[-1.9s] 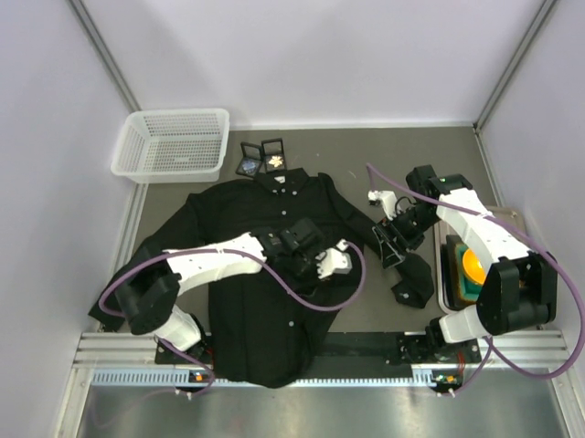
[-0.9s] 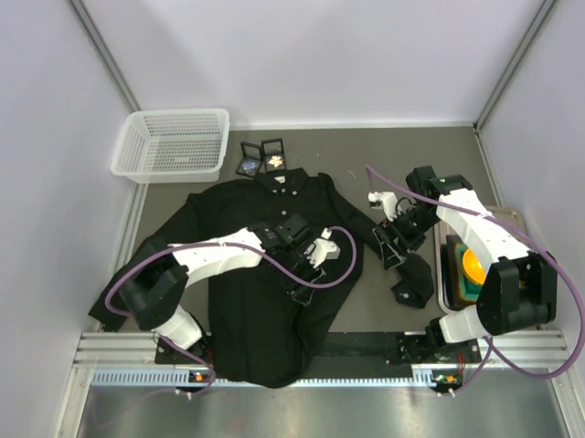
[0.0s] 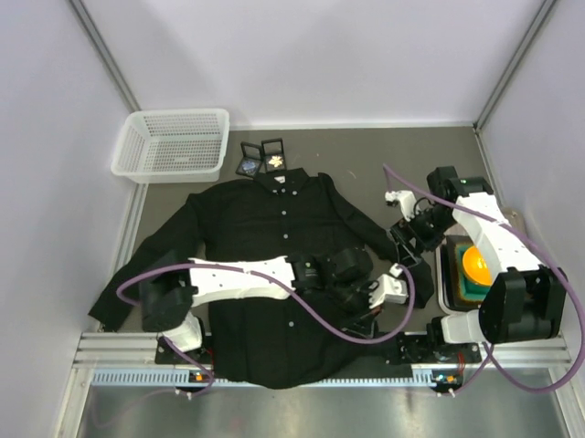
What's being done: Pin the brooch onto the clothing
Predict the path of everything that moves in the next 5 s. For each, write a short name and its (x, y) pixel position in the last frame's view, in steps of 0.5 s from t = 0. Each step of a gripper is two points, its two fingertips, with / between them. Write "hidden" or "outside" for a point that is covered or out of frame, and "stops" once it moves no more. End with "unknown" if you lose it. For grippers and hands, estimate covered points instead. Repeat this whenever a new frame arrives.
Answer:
black button-up shirt: (275, 270) (277, 272) (276, 272) (272, 272) (272, 273) (271, 273) (273, 272) (283, 267) (290, 264) stops
robot's left gripper: (373, 335)/(373, 336) (351, 271)/(355, 297) (286, 221)/(302, 238) (243, 208)/(263, 215) (235, 214)/(255, 219) (239, 212)/(258, 216) (238, 212)/(257, 216) (236, 213)/(255, 220) (235, 223)/(255, 232) stops
robot's right gripper: (401, 267)/(416, 253) (417, 288)/(433, 270) (421, 271)/(421, 271) (348, 286)/(348, 265) (361, 286)/(368, 265) (359, 312)/(359, 289) (360, 292)/(360, 292) (460, 202)/(460, 202) (519, 191)/(519, 191) (528, 225)/(528, 225) (535, 223)/(535, 223)

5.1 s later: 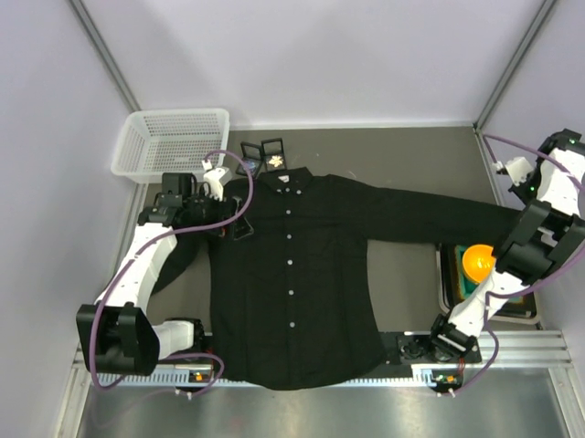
robot's left gripper: (230, 222)/(252, 230) (209, 224)/(236, 231) (201, 229)/(228, 236) (197, 191)/(226, 199) (206, 162)/(232, 169) (208, 179)/(232, 181) (259, 156)/(273, 159) (269, 159)/(283, 160) (271, 152)/(283, 152) (269, 157)/(281, 157) (268, 157)/(282, 157)
robot's right gripper: (539, 222)/(539, 222) (547, 219)/(547, 219) (547, 229)/(547, 229) (501, 198)/(529, 175) (379, 105)/(407, 80) (280, 164)/(297, 150) (324, 175)/(344, 165) (335, 176)/(356, 168) (335, 178)/(355, 171) stops

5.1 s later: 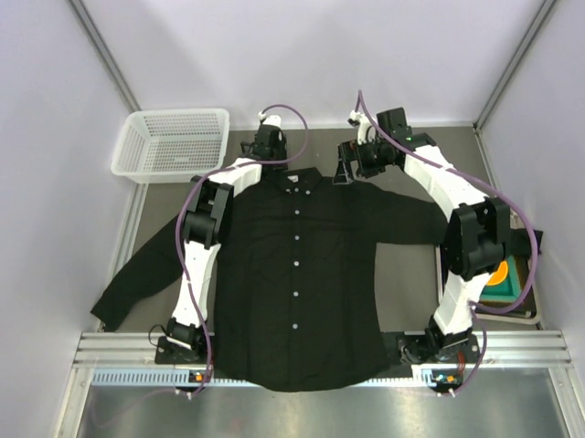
robot's left gripper: (269, 157)/(282, 157) (273, 157)/(280, 156) (275, 157)/(276, 157) (270, 157)/(282, 156) (271, 153)/(284, 153) (271, 158)/(285, 159) (272, 159)/(286, 159) (272, 159)/(284, 159) (273, 158)/(283, 159) (275, 145)/(287, 146) (267, 158)/(278, 164)
robot's right gripper: (334, 181)/(354, 174) (334, 183)/(354, 176) (334, 183)/(354, 176) (333, 183)/(354, 176) (333, 183)/(354, 176) (333, 184)/(354, 177) (333, 184)/(354, 177) (333, 183)/(354, 177) (333, 183)/(354, 177) (336, 180)/(357, 170) (367, 173)/(390, 145)

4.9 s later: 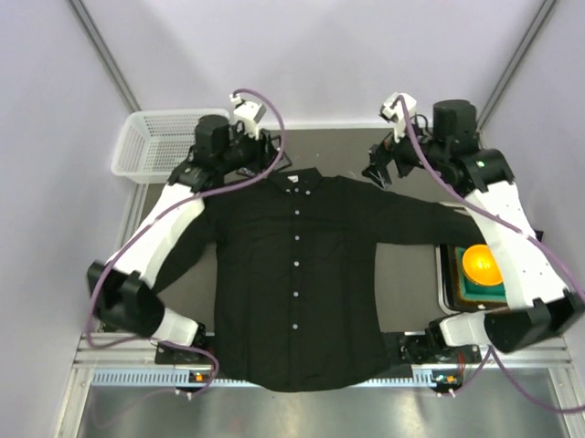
gold leaf brooch: hidden (275, 207) (288, 220) (289, 221) (288, 221) (306, 203) (341, 183) (343, 190) (339, 194) (338, 216) (332, 259)
robot's left gripper: (270, 150)/(281, 155) (274, 198)/(281, 213) (289, 210)/(293, 227) (292, 212)/(295, 229) (294, 213)/(296, 230) (274, 198)/(286, 229) (259, 175)/(274, 176) (301, 196)/(305, 191) (316, 199)/(316, 197) (321, 202)/(321, 201) (321, 250)/(320, 252)
robot's right gripper: (362, 170)/(384, 145) (346, 208)/(357, 183) (306, 225)/(310, 210) (296, 225)/(299, 215) (293, 223)/(294, 220) (302, 208)/(302, 208) (351, 173)/(351, 173) (347, 196)/(347, 196) (345, 194)/(345, 194) (344, 214)/(344, 214) (335, 262)/(335, 262)

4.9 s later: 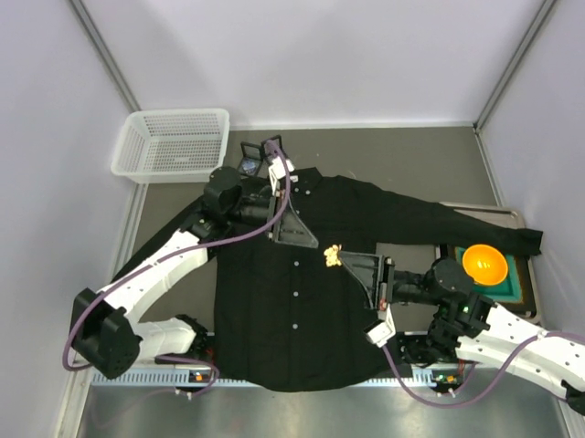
gold leaf brooch: (333, 255) (326, 287) (326, 295) (327, 297) (327, 298) (318, 260) (313, 242) (313, 237) stops
robot's left gripper: (320, 241)/(319, 242) (321, 268)/(320, 271) (325, 282)/(324, 285) (328, 291)/(327, 293) (329, 293)/(329, 293) (315, 255)/(315, 255) (309, 238)/(309, 238) (308, 232)/(308, 232) stops
robot's right gripper: (337, 256)/(337, 256) (331, 286)/(331, 286) (331, 293)/(331, 293) (330, 295)/(330, 295) (330, 295)/(331, 295) (345, 259)/(349, 237) (339, 256)/(345, 218) (317, 255)/(318, 234) (313, 241)/(313, 236) (311, 236)/(311, 236) (311, 236)/(311, 236)

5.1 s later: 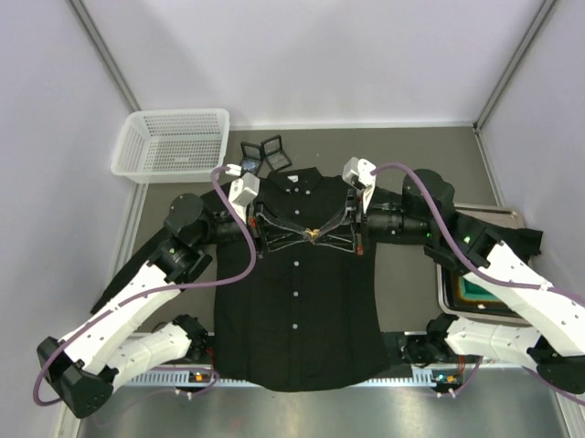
gold leaf brooch: (313, 235) (312, 230) (306, 225) (294, 211) (298, 217) (300, 221) (296, 220) (292, 218) (289, 214) stops
robot's left gripper: (311, 234)/(311, 234) (314, 232)/(314, 232) (304, 226)/(304, 226) (289, 209)/(289, 209) (292, 215)/(292, 215) (296, 220)/(296, 220) (296, 221)/(296, 221) (282, 215)/(285, 223) (283, 208)/(286, 216) stops
robot's right gripper: (312, 235)/(312, 235) (314, 235)/(314, 233) (316, 244)/(323, 215) (315, 230)/(323, 205) (309, 222)/(309, 207) (304, 223)/(304, 218) (302, 223)/(302, 223) (297, 220)/(297, 220) (293, 216)/(293, 216) stops

